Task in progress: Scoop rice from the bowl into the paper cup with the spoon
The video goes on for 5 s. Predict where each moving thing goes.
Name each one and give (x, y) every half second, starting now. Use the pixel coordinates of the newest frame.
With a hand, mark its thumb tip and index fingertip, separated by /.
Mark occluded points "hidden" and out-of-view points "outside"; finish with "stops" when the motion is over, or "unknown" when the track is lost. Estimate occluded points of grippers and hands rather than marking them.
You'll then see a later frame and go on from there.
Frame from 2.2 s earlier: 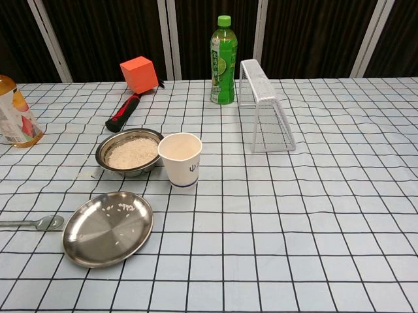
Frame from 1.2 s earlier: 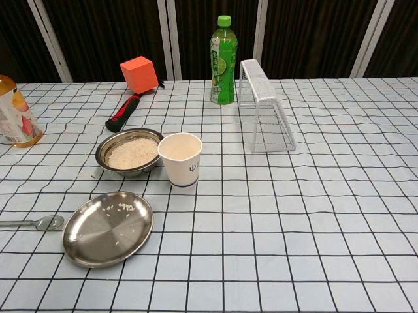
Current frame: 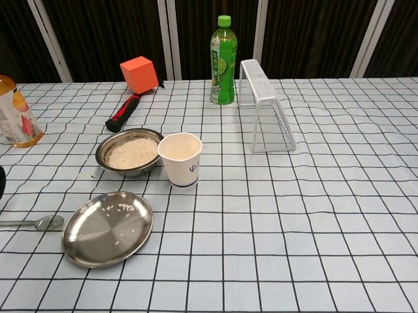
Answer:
clear plastic spoon: (31, 224) (31, 224) (31, 223) (32, 223) (30, 224) (29, 215) (29, 173) (51, 130) (78, 116) (98, 117) (113, 118)
five-fingered robot hand: (0, 215)/(0, 201) (10, 223)/(18, 211) (6, 225)/(14, 214) (6, 226)/(13, 217) (6, 226)/(10, 218) (6, 218)/(10, 209) (6, 173)/(9, 166) (31, 125)/(35, 119) (60, 106)/(65, 101) (84, 103)/(89, 100) (99, 103)/(105, 100)

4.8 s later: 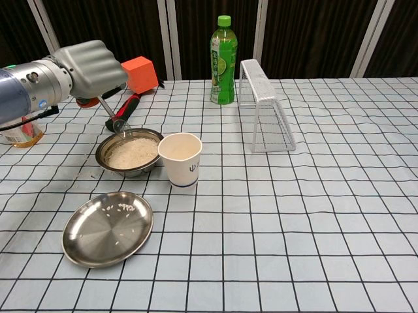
clear plastic spoon: (112, 115) (114, 125) (123, 133) (124, 143) (119, 149) (116, 147) (114, 138) (107, 128) (119, 113) (144, 113) (158, 117)
five-fingered robot hand: (99, 100)/(103, 97) (100, 108)/(108, 104) (110, 120)/(118, 117) (111, 133)/(116, 130) (103, 144)/(107, 139) (100, 143)/(103, 139) (95, 133)/(99, 128) (89, 124)/(93, 118) (101, 109)/(105, 103) (125, 107)/(129, 101) (139, 105)/(145, 100)

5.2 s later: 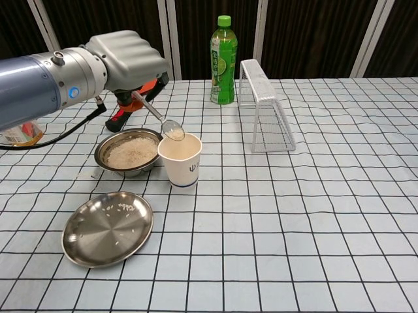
clear plastic spoon: (161, 118) (172, 117) (170, 111) (172, 109) (175, 111) (176, 110) (169, 105) (144, 97) (102, 128) (85, 171) (101, 200)
five-fingered robot hand: (142, 104)/(148, 99) (159, 95)/(165, 92) (159, 91)/(167, 89) (162, 92)/(172, 90) (166, 94)/(176, 93) (167, 94)/(177, 92) (162, 85)/(172, 84) (132, 78)/(139, 74) (81, 117)/(88, 111) (64, 160)/(71, 155) (75, 187)/(83, 178)

